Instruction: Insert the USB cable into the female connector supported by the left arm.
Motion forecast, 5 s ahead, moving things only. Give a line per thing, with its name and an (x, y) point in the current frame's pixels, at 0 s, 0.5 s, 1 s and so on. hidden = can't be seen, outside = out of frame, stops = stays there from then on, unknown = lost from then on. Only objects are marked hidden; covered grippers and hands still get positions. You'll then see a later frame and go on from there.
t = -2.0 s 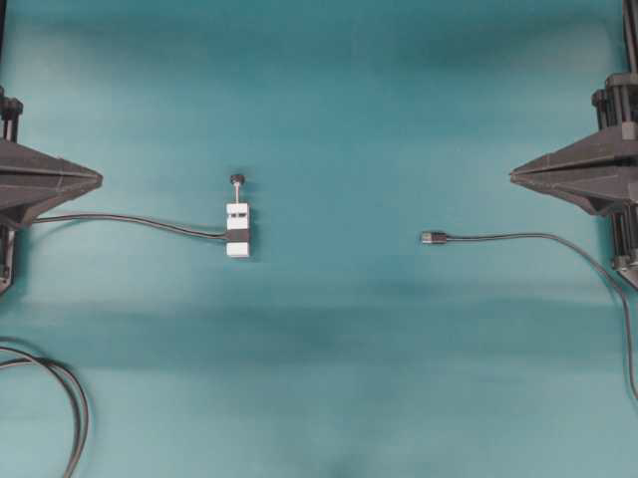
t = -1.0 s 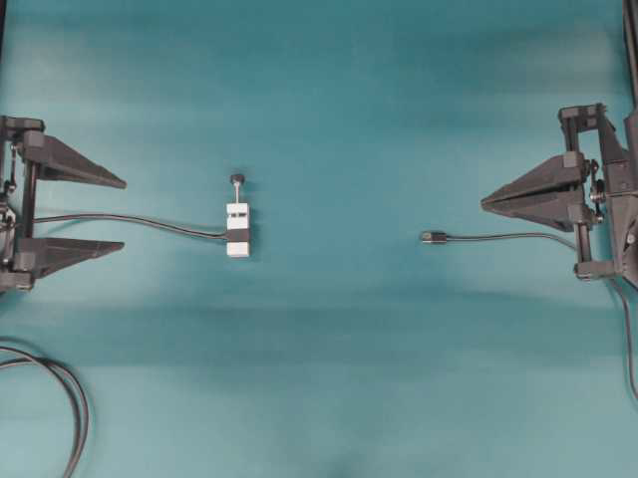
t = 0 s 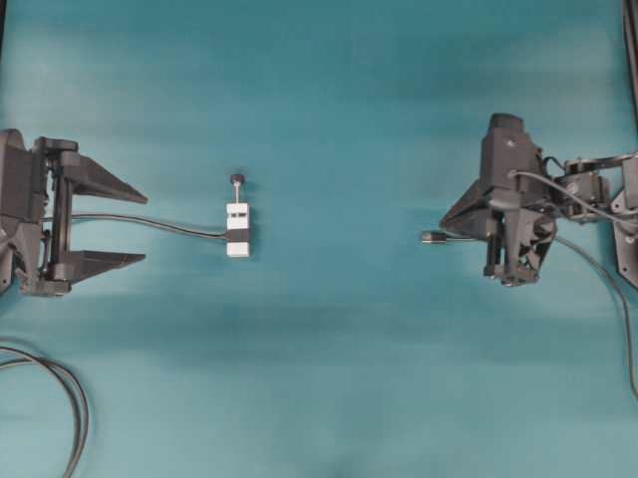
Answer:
black USB cable plug: (434, 237) (434, 237) (434, 237) (434, 237) (434, 237) (434, 237) (435, 253) (410, 241) (376, 221) (344, 225) hidden
robot's left gripper: (127, 227) (128, 215) (128, 215) (128, 216) (126, 217) (125, 218) (124, 218) (122, 220) (128, 225) (156, 232) (190, 234)
robot's right gripper: (453, 219) (453, 225) (447, 226) (452, 226) (456, 227) (450, 230) (459, 252) (430, 239) (392, 217) (359, 225) (332, 232)

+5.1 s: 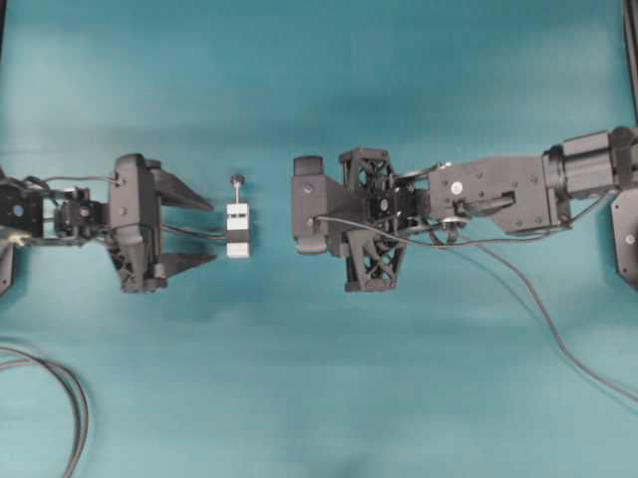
robot's left gripper: (197, 233) (210, 220) (210, 233) (214, 239) (212, 236) (209, 231) (211, 231) stops
robot's right gripper: (329, 232) (326, 240) (313, 244) (304, 231) (289, 231) (287, 233) (279, 230) (272, 230) stops

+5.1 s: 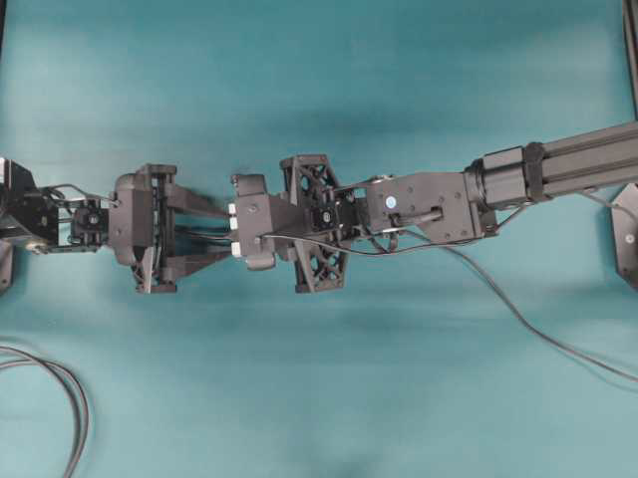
robot's right gripper: (275, 234) (274, 231) (272, 231) (271, 236) (278, 235) (288, 230) (281, 230) (284, 231) (281, 232) (279, 234) (273, 237)

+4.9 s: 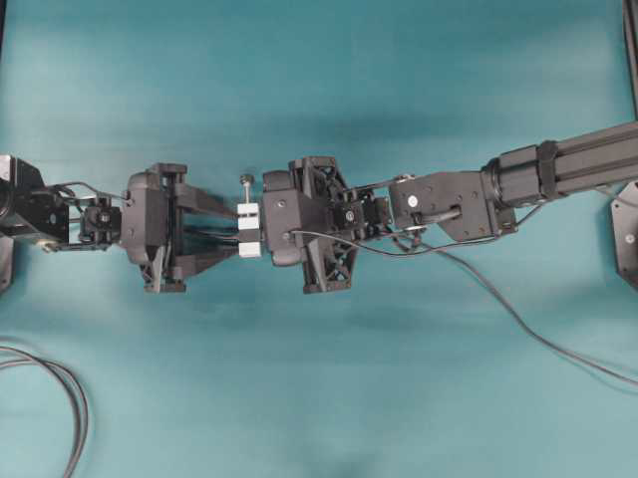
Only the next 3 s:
robot's left gripper: (225, 231) (226, 232) (226, 230) (196, 228) (169, 227) (123, 225) (95, 227)
robot's right gripper: (275, 237) (270, 237) (284, 239) (331, 234) (400, 224) (462, 221) (522, 207)

